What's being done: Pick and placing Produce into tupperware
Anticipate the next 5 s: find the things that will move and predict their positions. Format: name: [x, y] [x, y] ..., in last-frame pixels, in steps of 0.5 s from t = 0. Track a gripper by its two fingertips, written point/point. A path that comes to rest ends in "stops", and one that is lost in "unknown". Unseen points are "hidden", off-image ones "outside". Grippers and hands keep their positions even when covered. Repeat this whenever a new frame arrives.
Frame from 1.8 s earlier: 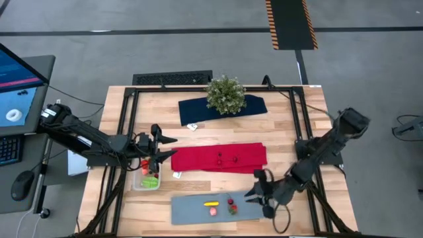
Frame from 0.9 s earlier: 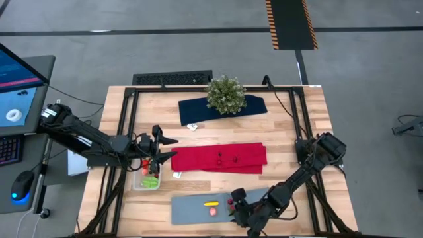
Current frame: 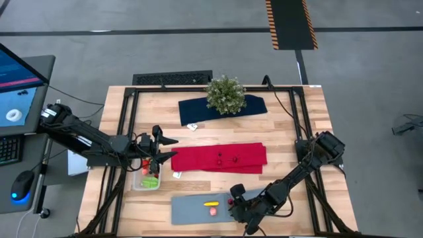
strawberry with green leaves: [233, 209] hidden hidden hidden [213, 190] [203, 170] [202, 170] [200, 166] stops
robot's left gripper: [179, 142]/[179, 152] [179, 142]/[179, 152] [179, 142]/[179, 152] [179, 142]/[179, 152] [179, 142]/[178, 151] [178, 151]/[175, 161] [180, 154]/[176, 168] [181, 148]/[177, 164] [198, 151]/[197, 167] [209, 154]/[209, 171] [209, 157]/[209, 168]
robot's right gripper: [231, 215]/[229, 210] [231, 217]/[229, 212] [230, 214]/[230, 214] [224, 209]/[224, 208] [207, 190]/[207, 189] [198, 169]/[198, 168] [199, 173]/[199, 172] [199, 172]/[199, 172] [195, 163]/[195, 163] stops

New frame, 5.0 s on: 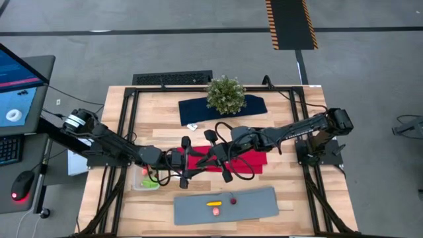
strawberry with green leaves: [200, 165] [200, 164] [200, 163] [197, 163] [189, 162] [167, 157] [157, 158] [155, 163] stops
robot's left gripper: [209, 157]/[209, 168] [209, 159]/[209, 166] [209, 159]/[209, 167] [208, 161]/[208, 168] [196, 157]/[197, 165] [171, 151]/[173, 158] [158, 158]/[160, 163] [153, 164]/[155, 169] [152, 163]/[156, 169] [162, 155]/[166, 164] [186, 173]/[186, 186]
robot's right gripper: [196, 166]/[196, 166] [196, 165]/[196, 164] [196, 165]/[195, 164] [198, 163]/[197, 161] [218, 170]/[217, 168] [219, 171]/[219, 170] [219, 170]/[219, 169] [220, 173]/[220, 172] [221, 176]/[221, 175] [223, 177]/[222, 176] [228, 189]/[227, 188]

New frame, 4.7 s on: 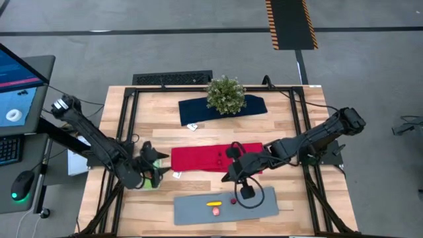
robot's left gripper: [170, 157]/[174, 167] [194, 180]/[191, 194] [194, 158]/[193, 171] [193, 154]/[192, 166] stops
robot's right gripper: [222, 182]/[222, 180] [234, 185]/[234, 184] [241, 169]/[241, 169] [239, 170]/[240, 168] [236, 159]/[236, 157] [236, 160]/[237, 158] [236, 162]/[237, 158] [234, 159]/[236, 152] [232, 161]/[233, 154] [230, 162]/[232, 155] [227, 163]/[228, 155]

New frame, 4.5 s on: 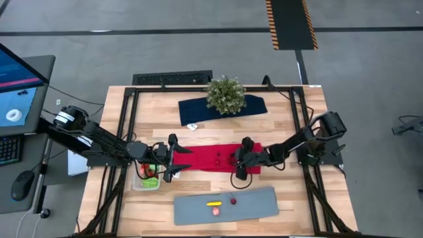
red cherry: [233, 159] [231, 159] [229, 159] [227, 159] [227, 159] [223, 160] [215, 157] [210, 154] stops
robot's left gripper: [193, 153]/[192, 165] [193, 153]/[192, 165] [193, 153]/[192, 165] [193, 153]/[192, 165] [193, 153]/[192, 165] [193, 153]/[192, 165] [194, 153]/[192, 165] [194, 151]/[193, 164] [202, 153]/[202, 166] [203, 154]/[204, 163] [203, 155]/[204, 162]
robot's right gripper: [230, 162]/[232, 155] [227, 163]/[228, 155] [226, 163]/[227, 155] [227, 160]/[227, 158] [225, 160]/[226, 158] [221, 162]/[221, 160] [213, 159]/[214, 156] [208, 155]/[208, 153] [208, 156]/[208, 153] stops

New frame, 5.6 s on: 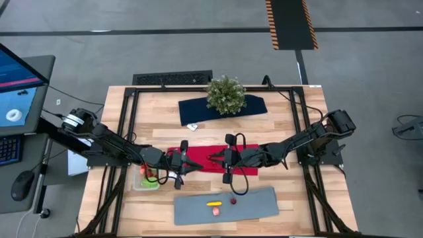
red cherry: [209, 157] [209, 157] [209, 158] [209, 158] [209, 158] [209, 158] [208, 158] [203, 159] [186, 161] [168, 163] [160, 164]
robot's left gripper: [204, 167]/[204, 167] [204, 163]/[204, 163] [204, 157]/[204, 165] [203, 153]/[204, 161] [204, 156]/[204, 162] [204, 160]/[204, 160] [204, 160]/[204, 160] [202, 159]/[202, 159] [185, 161]/[185, 161] [165, 161]/[165, 161] [153, 162]/[153, 162]
robot's right gripper: [208, 159]/[209, 156] [208, 159]/[209, 156] [208, 159]/[209, 156] [208, 160]/[209, 157] [208, 160]/[209, 157] [208, 159]/[209, 157] [208, 162]/[209, 157] [211, 166]/[214, 149] [221, 165]/[225, 150] [224, 168]/[227, 152] [224, 170]/[227, 155]

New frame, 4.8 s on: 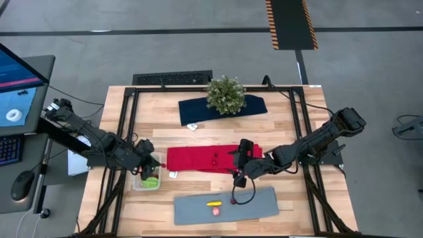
red cherry: [163, 165] [154, 163] hidden hidden hidden hidden hidden hidden hidden hidden hidden
robot's left gripper: [160, 165]/[160, 165] [151, 161]/[151, 161] [161, 153]/[161, 153] [181, 159]/[181, 159] [195, 177]/[195, 177] [195, 179]/[194, 186] [196, 175]/[194, 184] stops
robot's right gripper: [224, 168]/[227, 153] [225, 171]/[227, 156] [225, 171]/[228, 156] [224, 171]/[227, 157] [231, 180]/[234, 167] [231, 192]/[235, 179] [231, 195]/[236, 183] [231, 195]/[236, 184] [228, 198]/[233, 187] [229, 198]/[234, 190] [230, 200]/[232, 196]

